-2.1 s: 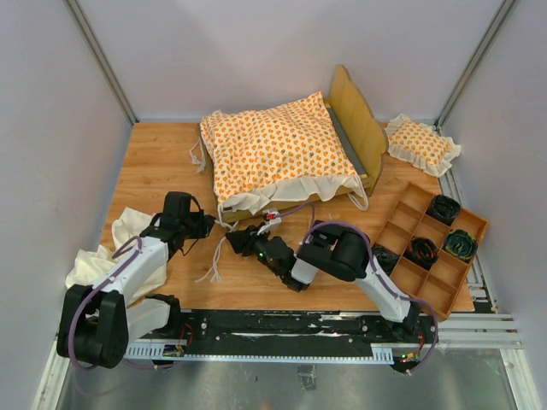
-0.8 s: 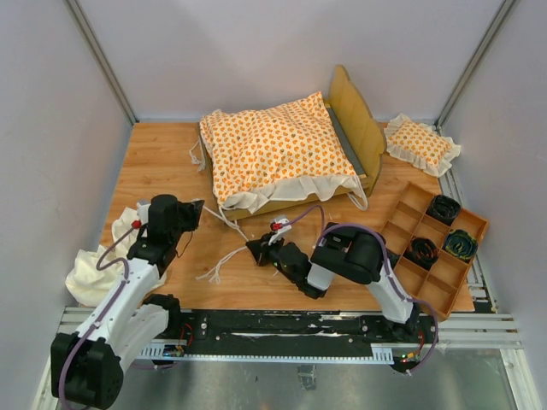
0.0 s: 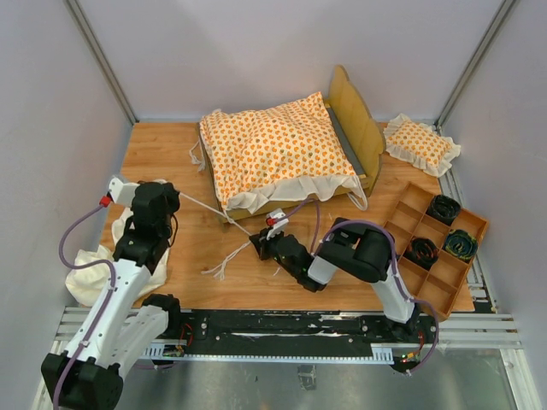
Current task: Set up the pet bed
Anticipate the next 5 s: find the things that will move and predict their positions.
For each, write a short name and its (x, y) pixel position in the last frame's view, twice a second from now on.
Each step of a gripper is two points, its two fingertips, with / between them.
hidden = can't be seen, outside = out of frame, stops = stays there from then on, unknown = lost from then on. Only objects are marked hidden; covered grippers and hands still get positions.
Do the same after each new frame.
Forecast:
robot's left gripper: (167, 183)/(167, 183) (162, 180)/(162, 180) (173, 201)/(184, 187) (203, 200)/(212, 191) (208, 204)/(215, 195) (210, 207)/(217, 199) (211, 207)/(217, 199) (213, 208)/(218, 200) (207, 203)/(214, 195) (210, 200)/(220, 192) (207, 188)/(208, 188)
robot's right gripper: (251, 237)/(251, 237) (253, 236)/(254, 236) (252, 221)/(264, 213) (248, 220)/(250, 208) (241, 218)/(240, 208) (240, 212)/(238, 204) (242, 210)/(242, 210) (228, 218)/(228, 218) (219, 242)/(219, 242) (246, 215)/(253, 203) (293, 228)/(302, 219)

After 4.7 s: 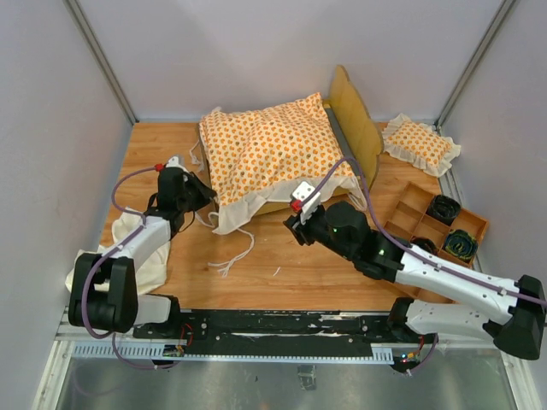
orange-patterned ruffled mattress with ties: (273, 157) (267, 156) (257, 163) stops
wooden pet bed frame: (291, 154) (283, 152) (269, 161) stops
robot's left gripper: (212, 193)/(214, 192) (201, 184)/(201, 183) (184, 186)/(185, 186) (174, 167)/(191, 165) (219, 179)/(233, 183) (261, 191)/(272, 201) (284, 211)/(290, 224) (296, 213)/(303, 224) (305, 214)/(305, 214) (311, 201)/(311, 201) (307, 194)/(307, 194)
robot's right gripper: (284, 221)/(292, 211) (317, 233)/(328, 224) (335, 229)/(348, 222) (322, 229)/(335, 222) (328, 218)/(328, 218) (314, 218)/(314, 218) (305, 207)/(305, 207) (306, 206)/(306, 206) (309, 201)/(310, 201) (328, 219)/(336, 214) (323, 235)/(332, 231)

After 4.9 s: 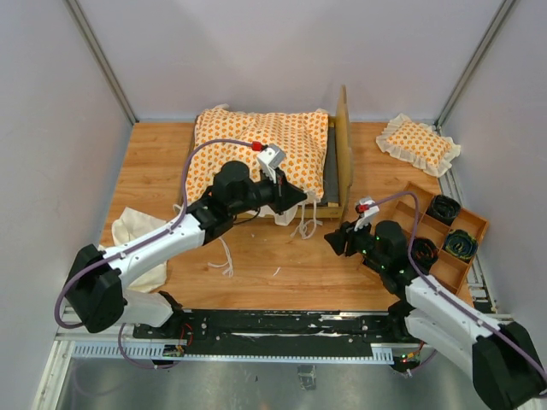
robot's left gripper: (307, 195)/(307, 195) (304, 190)/(304, 190) (300, 187)/(300, 187) (289, 180)/(289, 180) (293, 183)/(293, 183) (292, 185)/(292, 185) (270, 170)/(270, 170) (262, 151)/(262, 151) stops
robot's right gripper: (325, 235)/(334, 231) (309, 226)/(319, 222) (310, 232)/(314, 231) (327, 193)/(327, 192) (311, 222)/(311, 222) (303, 224)/(304, 224) (311, 182)/(311, 182) (312, 172)/(313, 172) (312, 171)/(313, 171) (313, 173)/(313, 172) (317, 174)/(317, 174)

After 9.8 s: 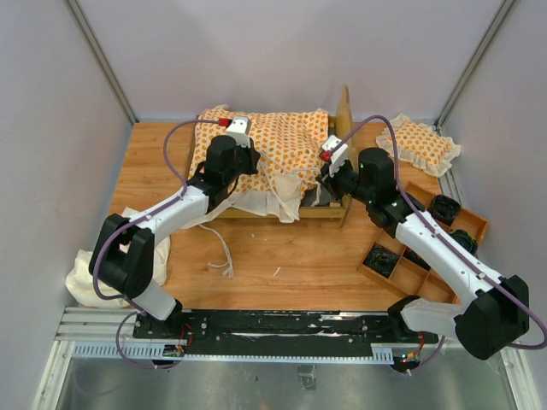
robot's left gripper: (258, 154)/(258, 154) (258, 154)/(258, 154) (258, 155)/(258, 155) (258, 156)/(258, 156) (260, 157)/(260, 157) (263, 162)/(263, 162) (263, 159)/(263, 159) (264, 159)/(264, 159) (269, 161)/(269, 161) (274, 164)/(274, 164) (294, 178)/(294, 178)
robot's right gripper: (316, 177)/(316, 177) (310, 186)/(310, 186) (313, 182)/(313, 182) (298, 187)/(298, 187) (307, 201)/(314, 192) (312, 233)/(321, 228) (312, 222)/(324, 218) (317, 210)/(328, 208) (311, 213)/(322, 211) (320, 216)/(320, 216) (335, 223)/(335, 223)

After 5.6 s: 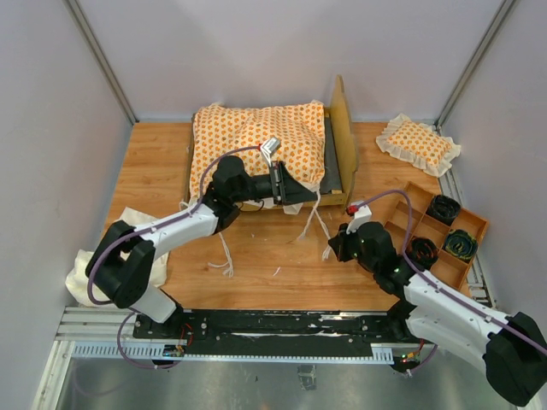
robot's left gripper: (316, 197)/(316, 197) (306, 218)/(307, 218) (307, 222)/(313, 230) (314, 227)/(320, 238) (320, 233)/(320, 234) (310, 228)/(310, 228) (293, 222)/(293, 222) (293, 221)/(293, 221) (292, 221)/(292, 221) stops
robot's right gripper: (330, 240)/(330, 240) (333, 239)/(333, 239) (329, 230)/(329, 230) (323, 222)/(323, 222) (322, 221)/(322, 221) (325, 229)/(333, 225) (307, 257)/(310, 247) (300, 264)/(301, 254) (293, 267)/(293, 258) (290, 262)/(290, 261) (306, 239)/(306, 239)

